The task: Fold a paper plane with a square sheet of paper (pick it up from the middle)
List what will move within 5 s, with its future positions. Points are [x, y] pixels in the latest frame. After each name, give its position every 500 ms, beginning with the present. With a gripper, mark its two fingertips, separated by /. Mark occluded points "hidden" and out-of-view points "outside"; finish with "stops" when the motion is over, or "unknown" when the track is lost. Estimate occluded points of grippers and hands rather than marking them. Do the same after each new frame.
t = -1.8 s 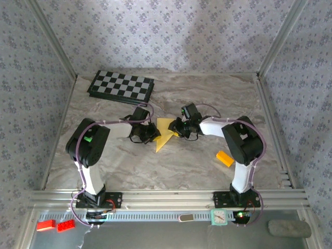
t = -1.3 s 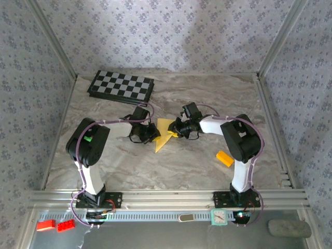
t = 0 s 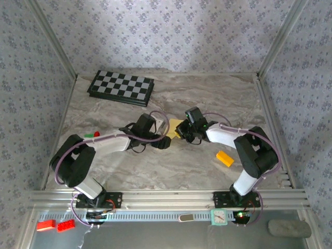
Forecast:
robot's left gripper: [156, 137]/[169, 142] [163, 135]/[171, 144] [167, 140]/[171, 146] [168, 141]/[171, 144] [168, 141]/[170, 144] [168, 140]/[170, 144] [165, 132]/[171, 140] [167, 138]/[171, 144] [167, 139]/[170, 143] stops
robot's right gripper: [177, 133]/[177, 133] [180, 134]/[180, 134] [180, 134]/[180, 134] [179, 134]/[180, 135] [178, 133]/[181, 138] [178, 135]/[179, 137] [178, 135]/[179, 136] [177, 135]/[178, 136] [177, 135]/[178, 136] [175, 133]/[179, 140] [181, 128]/[187, 138]

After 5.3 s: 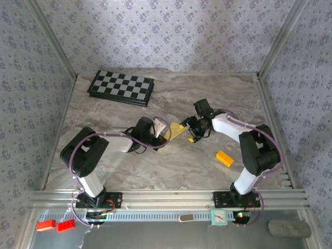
robot's right gripper: [182, 128]/[189, 138] [184, 125]/[192, 134] [183, 127]/[191, 134] [176, 130]/[184, 134] [171, 129]/[180, 132] [170, 131]/[179, 133] [169, 131]/[180, 133] [168, 131]/[180, 133] [174, 129]/[183, 132] [167, 128]/[171, 130] [164, 129]/[168, 130]

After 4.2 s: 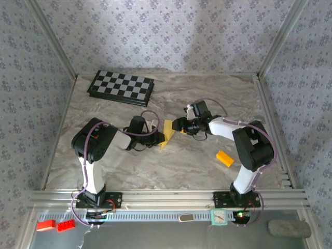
robot's left gripper: [166, 140]/[166, 140] [166, 140]/[166, 140] [166, 140]/[167, 140] [166, 140]/[167, 139] [165, 140]/[166, 139] [162, 142]/[163, 141] [160, 139]/[163, 137] [166, 140]/[168, 139] [165, 143]/[166, 143] [164, 144]/[165, 143] [161, 145]/[164, 144]
robot's right gripper: [172, 128]/[179, 130] [166, 129]/[170, 131] stops

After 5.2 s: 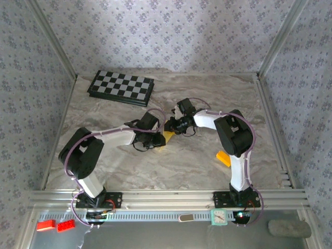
robot's left gripper: [161, 145]/[164, 144] [161, 147]/[163, 147] [161, 148]/[162, 148] [161, 149]/[162, 148] [161, 149]/[162, 148] [157, 149]/[160, 148] [163, 145]/[164, 144] [164, 147]/[164, 147] [163, 148]/[163, 148] [162, 150]/[162, 150] [156, 155]/[156, 155]
robot's right gripper: [165, 131]/[168, 132] [165, 131]/[168, 132] [165, 130]/[168, 132] [162, 135]/[166, 136] [163, 138]/[166, 139] stops

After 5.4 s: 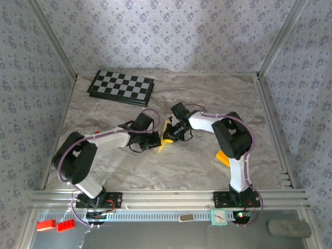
robot's left gripper: [160, 145]/[160, 145] [161, 147]/[161, 147] [161, 147]/[161, 147] [161, 147]/[161, 147] [161, 147]/[161, 147] [160, 148]/[161, 148] [160, 149]/[160, 149] [147, 132]/[157, 128] [118, 128]/[135, 122] [116, 131]/[133, 125] [116, 131]/[133, 125]
robot's right gripper: [165, 140]/[166, 141] [164, 140]/[166, 140] [169, 132]/[171, 133] [162, 136]/[164, 136] [166, 137]/[168, 137] [174, 128]/[175, 129] [185, 116]/[186, 117] [181, 118]/[188, 119] [164, 130]/[176, 132] [168, 135]/[177, 136] [172, 135]/[175, 136]

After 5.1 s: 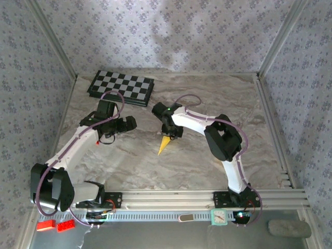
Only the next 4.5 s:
yellow folded paper: [168, 136] [158, 135] [149, 134] [155, 136] stops
robot's left gripper: [117, 131]/[133, 125] [113, 134]/[128, 125] [126, 138]/[137, 128] [140, 141]/[146, 137] [144, 138]/[149, 134] [147, 136]/[147, 136] [147, 136]/[147, 136] [142, 140]/[144, 138] [146, 140]/[150, 137] [152, 141]/[158, 139]
robot's right gripper: [173, 136]/[174, 136] [162, 124]/[162, 124] [155, 130]/[155, 130] [158, 136]/[160, 136] [158, 135]/[159, 136] [158, 135]/[160, 136] [160, 133]/[161, 133] [163, 135]/[163, 135] stops

